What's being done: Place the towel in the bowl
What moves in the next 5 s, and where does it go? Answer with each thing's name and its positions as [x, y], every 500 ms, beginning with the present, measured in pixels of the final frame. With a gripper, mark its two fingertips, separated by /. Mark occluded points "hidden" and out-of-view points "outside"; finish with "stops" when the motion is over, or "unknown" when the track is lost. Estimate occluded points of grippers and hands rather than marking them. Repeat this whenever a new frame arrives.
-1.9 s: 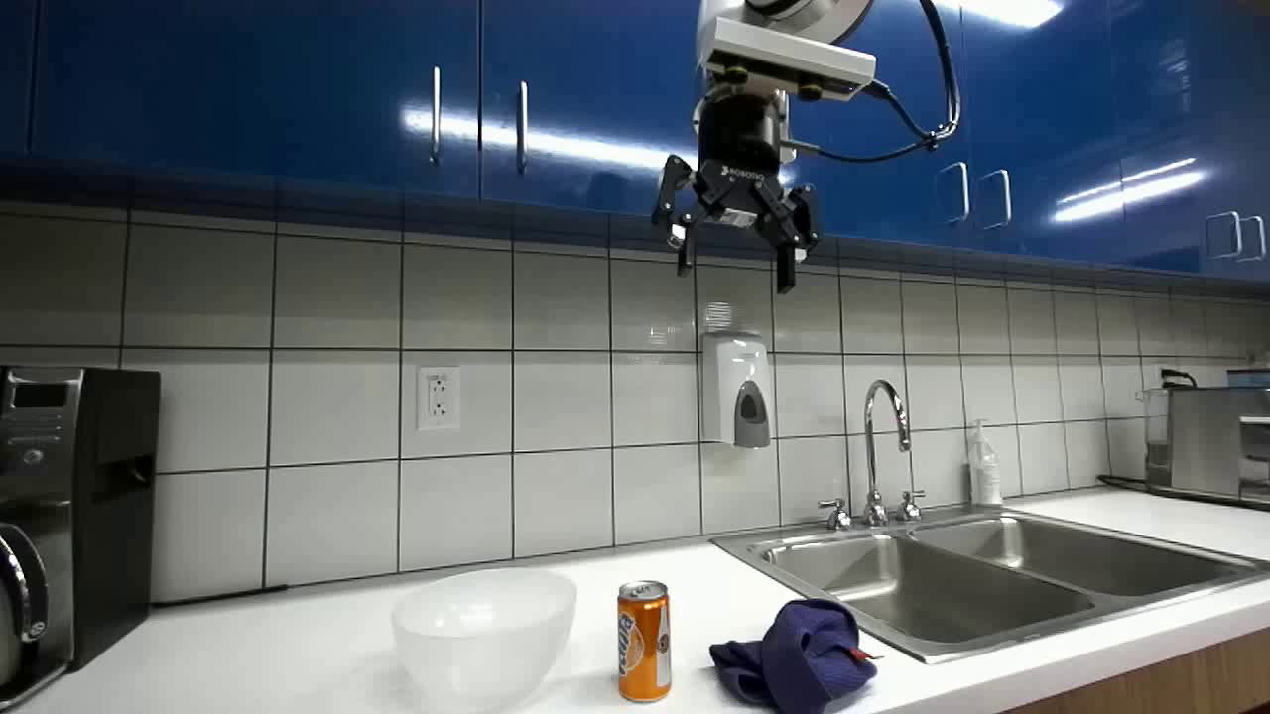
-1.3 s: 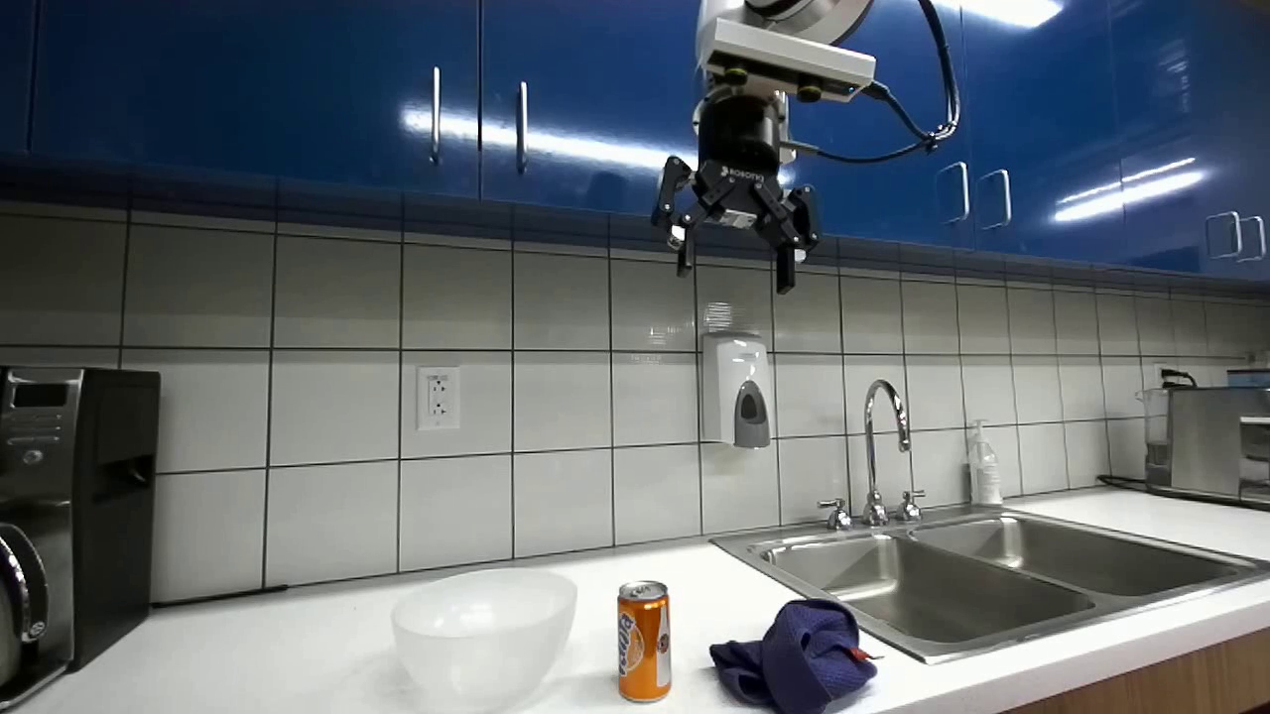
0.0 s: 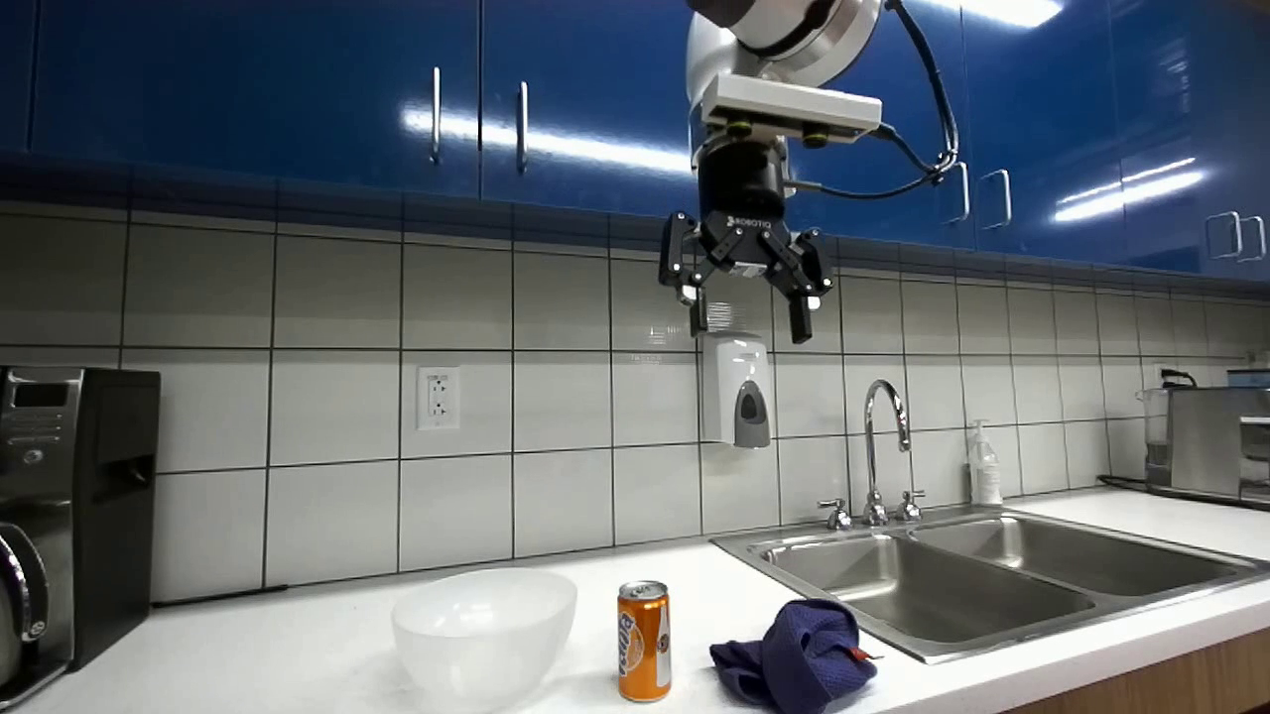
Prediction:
gripper: [797, 342]/[705, 335] [818, 387]/[730, 390] [834, 440]/[749, 446] [838, 486]/[756, 494] [856, 519]/[774, 530] [862, 551]/[778, 563] [846, 568]/[763, 578] [830, 596]/[750, 602] [848, 638]/[767, 642] [822, 659]/[763, 657] [785, 654]/[773, 653]

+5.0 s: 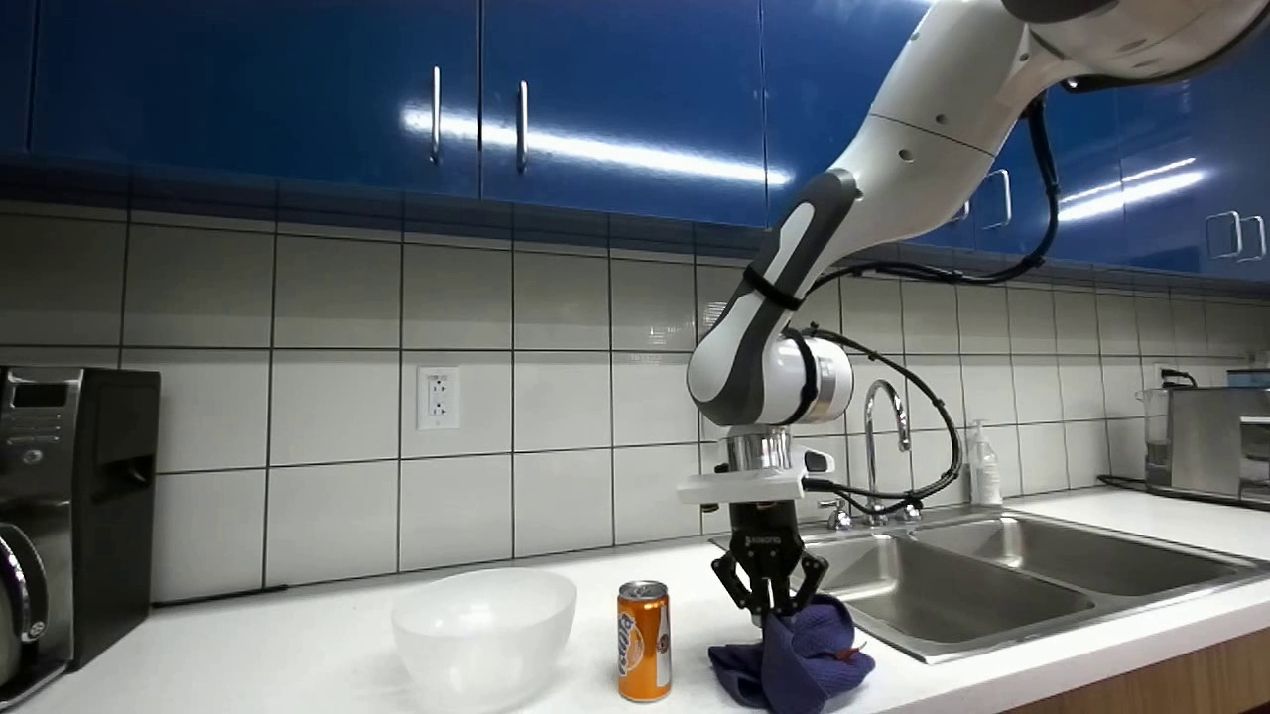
dark blue towel: [796, 656] [792, 613] [806, 570] [825, 504] [810, 450] [769, 420] [719, 427] [663, 452] [607, 477] [564, 497] [542, 515]
gripper: [785, 654]/[773, 653] [771, 586]/[768, 586] [798, 493]/[795, 493] [827, 413]/[824, 413] [810, 342]/[806, 342] [765, 320]/[761, 319] [703, 322]/[700, 322] [646, 353]/[642, 353] [601, 380]/[598, 379] [564, 399]/[560, 399] [539, 421]/[535, 420]

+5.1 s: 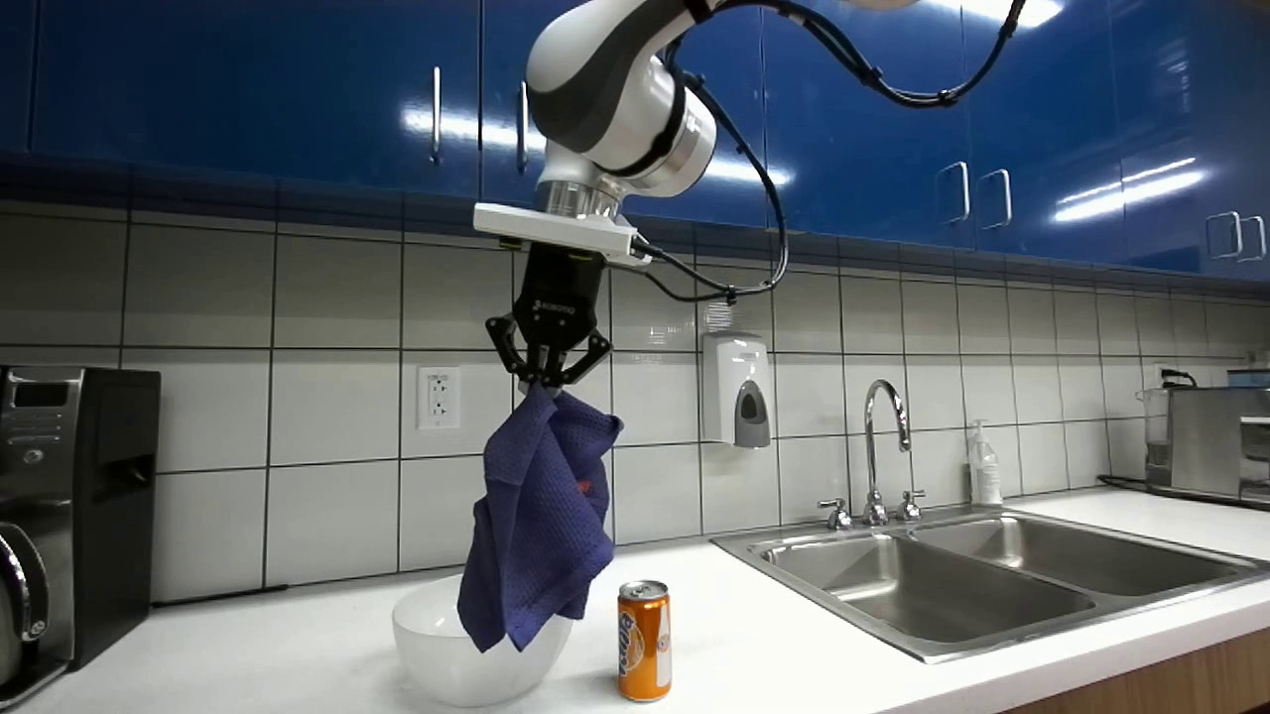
dark blue towel: [540, 518] [528, 525] [516, 532] [505, 540] [501, 554] [497, 564] [494, 578] [490, 592] [484, 608] [468, 625] [468, 625]
gripper: [535, 423]/[532, 422] [515, 432]/[512, 432] [501, 443]/[498, 443] [482, 455]/[479, 454] [480, 469]/[476, 468] [468, 478]/[465, 477] [468, 504]/[465, 503] [469, 523]/[466, 522] [476, 546]/[473, 545] [493, 554]/[455, 540] [524, 549]/[451, 530]

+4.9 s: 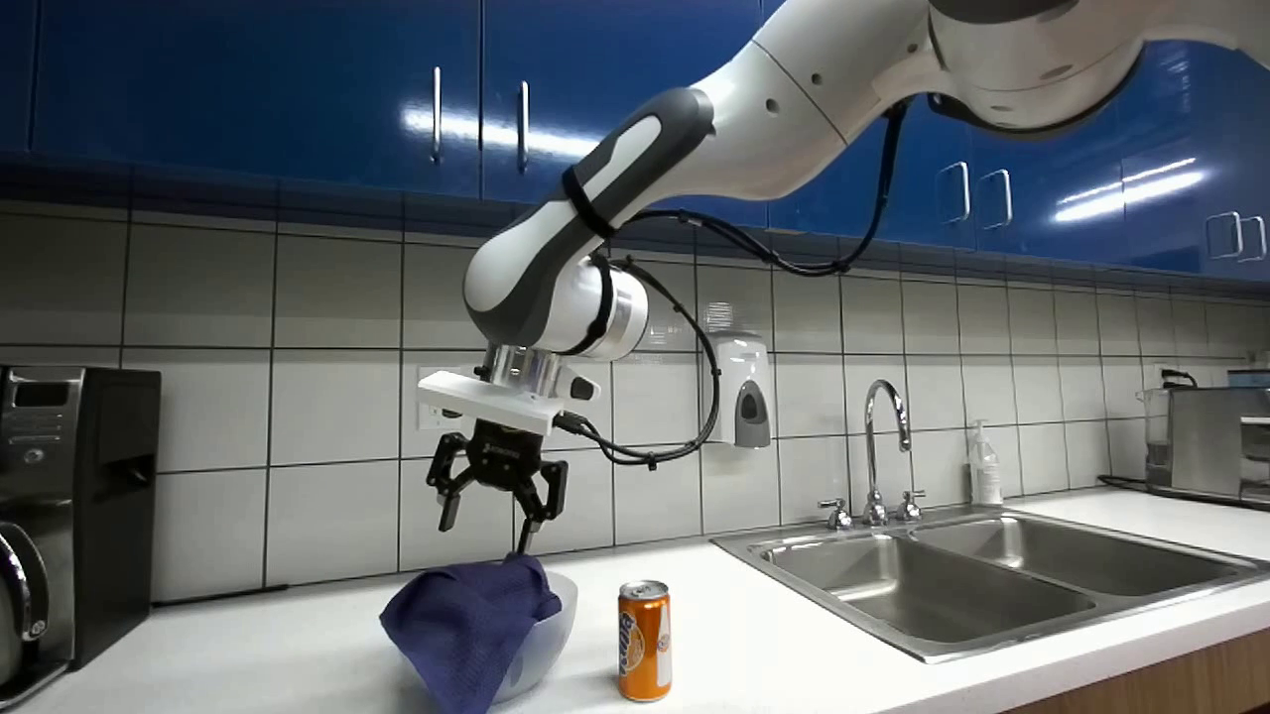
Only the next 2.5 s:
gripper: [521, 550]/[449, 531] [538, 528]/[463, 511] [593, 510]/[516, 495] [681, 491]/[599, 481] [771, 465]/[683, 456] [857, 438]/[757, 436]

